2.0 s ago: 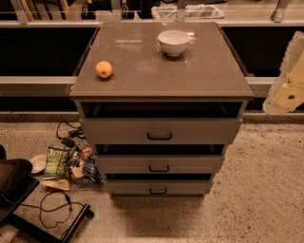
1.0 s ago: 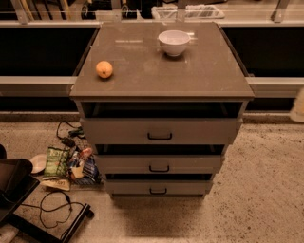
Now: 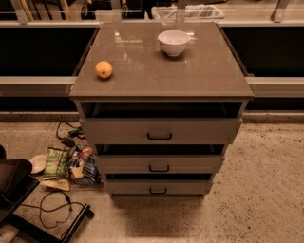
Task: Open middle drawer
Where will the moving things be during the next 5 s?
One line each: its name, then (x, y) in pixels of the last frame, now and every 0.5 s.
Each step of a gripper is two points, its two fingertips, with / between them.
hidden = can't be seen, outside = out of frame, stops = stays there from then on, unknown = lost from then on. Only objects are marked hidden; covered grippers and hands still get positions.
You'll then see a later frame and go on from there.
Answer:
robot gripper: outside outside (259, 156)/(248, 77) (239, 166)/(231, 100) (228, 173)/(223, 113) (222, 179)/(218, 121) (206, 195)/(202, 139) (193, 203)/(189, 152) (186, 199)/(183, 154) (186, 189)/(184, 149) (185, 183)/(184, 152)

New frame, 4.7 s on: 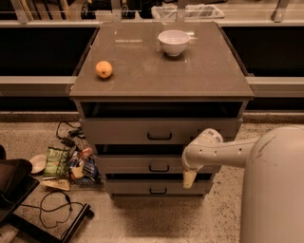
gray drawer with black handle: (159, 160) (159, 160) (159, 162) (159, 164) (159, 164) (159, 164) (159, 164) (159, 164) (159, 164) (159, 166) (159, 167)
robot gripper: (187, 187)/(185, 148) (185, 181)/(184, 154) (185, 175)/(185, 159) (187, 172)/(187, 161) (187, 172)/(187, 162) (187, 174)/(187, 161) (187, 185)/(186, 157) (187, 195)/(186, 155) (187, 196)/(187, 159) (189, 191)/(189, 164) (190, 182)/(190, 168)

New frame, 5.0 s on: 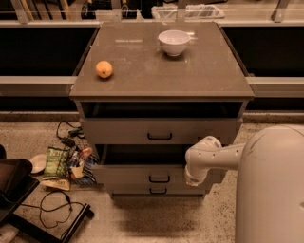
robot gripper: (190, 182)/(190, 168) (191, 183)/(191, 169) (192, 184)/(191, 171) (192, 184)/(191, 171) (192, 184)/(191, 171) (192, 184)/(191, 171) (191, 190)/(191, 169) (190, 197)/(190, 166) (190, 204)/(189, 162) (190, 203)/(190, 164) (190, 200)/(191, 172)

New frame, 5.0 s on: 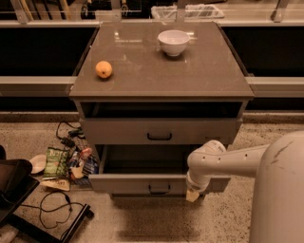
gray drawer with black handle: (160, 171) (160, 172) (160, 172) (160, 172) (160, 172) (160, 172) (160, 172) (160, 173) (160, 175) (160, 180) (160, 185)
robot gripper: (190, 200)/(191, 172) (191, 196)/(192, 175) (192, 191)/(192, 178) (192, 191)/(192, 178) (192, 191)/(192, 178) (192, 196)/(192, 176) (190, 207)/(191, 171) (189, 213)/(191, 171) (192, 207)/(194, 179) (195, 203)/(195, 191) (195, 213)/(196, 201)

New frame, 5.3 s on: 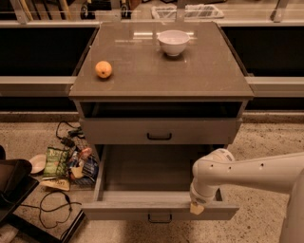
gray drawer with black handle: (160, 185) (160, 185) (160, 185) (160, 185) (160, 185) (160, 189) (160, 193) stops
robot gripper: (195, 213)/(196, 201) (194, 213)/(195, 201) (194, 219)/(196, 199) (193, 228)/(198, 198) (193, 238)/(199, 196) (197, 234)/(201, 209) (200, 233)/(202, 220) (201, 238)/(203, 224) stops

